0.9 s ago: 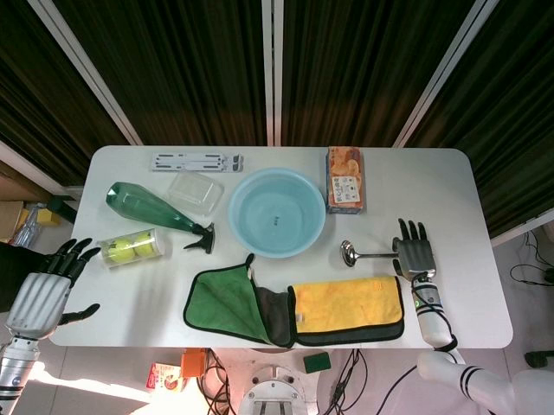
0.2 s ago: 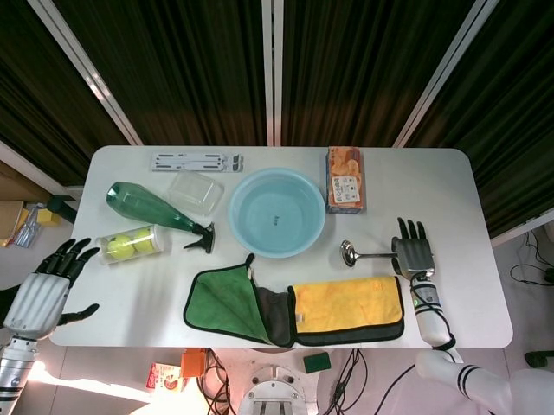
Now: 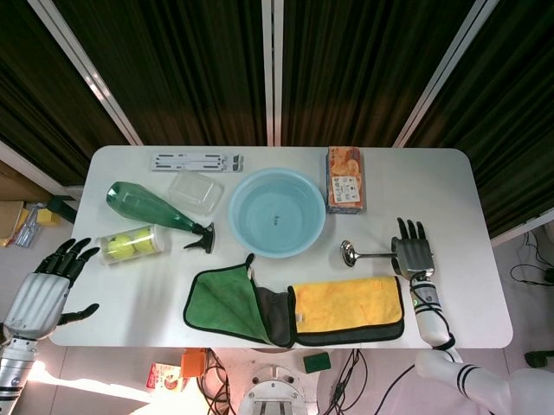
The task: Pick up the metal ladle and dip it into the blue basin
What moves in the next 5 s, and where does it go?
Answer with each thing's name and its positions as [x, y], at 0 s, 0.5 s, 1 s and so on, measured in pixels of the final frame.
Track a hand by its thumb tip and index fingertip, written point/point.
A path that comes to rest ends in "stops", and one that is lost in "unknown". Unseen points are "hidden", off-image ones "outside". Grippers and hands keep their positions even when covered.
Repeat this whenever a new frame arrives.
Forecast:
metal ladle: [383, 255] [383, 255] [379, 251] [378, 251] [378, 249] [369, 237] [332, 205] [313, 201] [303, 210] [298, 219] [294, 223]
right robot hand: [395, 238]/[399, 219] [395, 239]/[399, 219] [396, 236]/[399, 229] [396, 245]/[398, 245] [395, 248]/[398, 250] [385, 239]/[389, 239] [352, 204]/[356, 204] [331, 199]/[330, 193] [318, 208]/[314, 196] [315, 216]/[312, 205] [313, 219]/[313, 212]

